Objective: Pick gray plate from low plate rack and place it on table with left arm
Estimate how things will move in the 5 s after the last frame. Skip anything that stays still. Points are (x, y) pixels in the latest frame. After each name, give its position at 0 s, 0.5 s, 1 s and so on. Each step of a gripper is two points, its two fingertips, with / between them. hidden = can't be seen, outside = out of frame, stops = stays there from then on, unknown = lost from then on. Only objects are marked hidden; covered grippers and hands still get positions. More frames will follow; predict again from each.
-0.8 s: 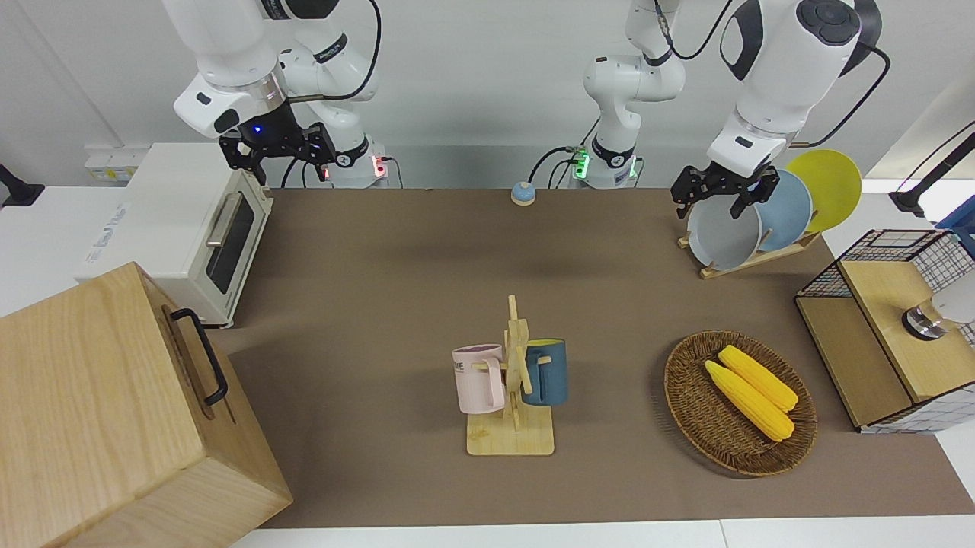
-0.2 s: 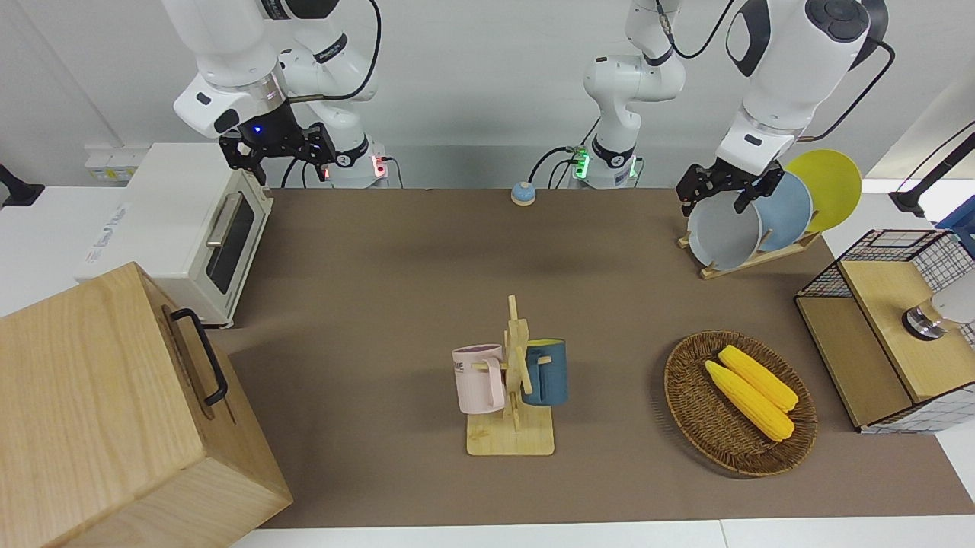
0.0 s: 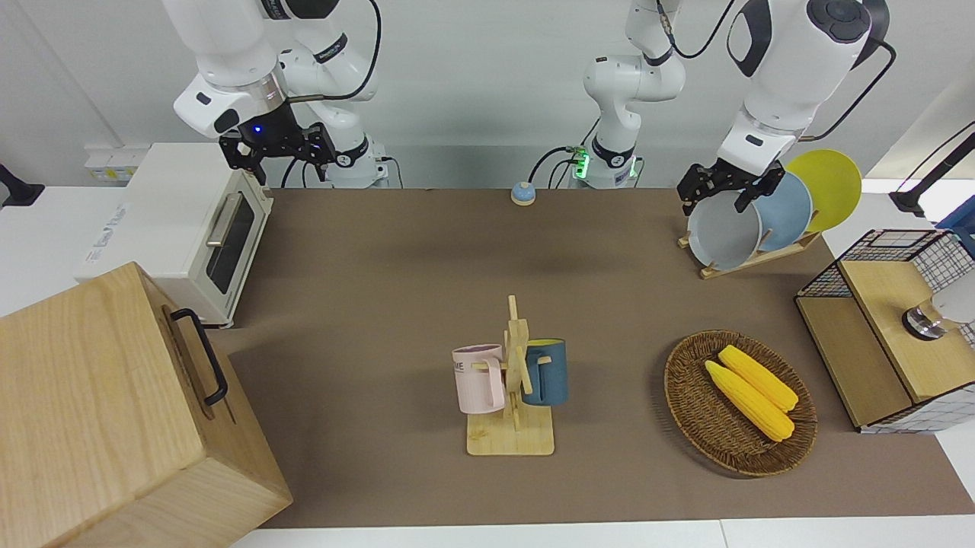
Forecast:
gray plate: (724, 231) (724, 231) (724, 231) (724, 231) (724, 231) (725, 230) (738, 214) (756, 186) (746, 175) (705, 187) (673, 209)
robot's left gripper: (688, 212)/(736, 209) (723, 207)/(774, 196) (754, 191)/(796, 177) (722, 215)/(758, 205) (723, 216)/(749, 209) (733, 213)/(738, 212) (741, 206)/(746, 205) (767, 166)/(773, 164) (768, 153)/(775, 151) (719, 172)/(724, 171) (678, 192)/(683, 192)

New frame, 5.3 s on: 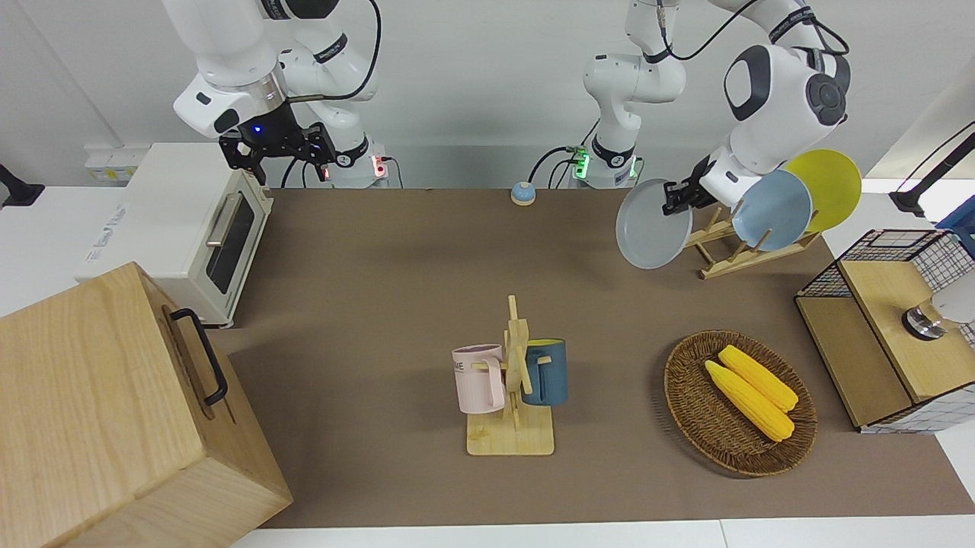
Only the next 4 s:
gray plate: (654, 224) (631, 246) (620, 254) (618, 258) (618, 262) (621, 267) (625, 279) stops
robot's left gripper: (666, 211)/(670, 211) (641, 235)/(645, 235) (632, 243)/(636, 243) (630, 248)/(634, 248) (621, 249)/(645, 249) (619, 248)/(655, 248) (649, 247)/(689, 245) (682, 228)/(725, 227) (698, 216)/(743, 213)

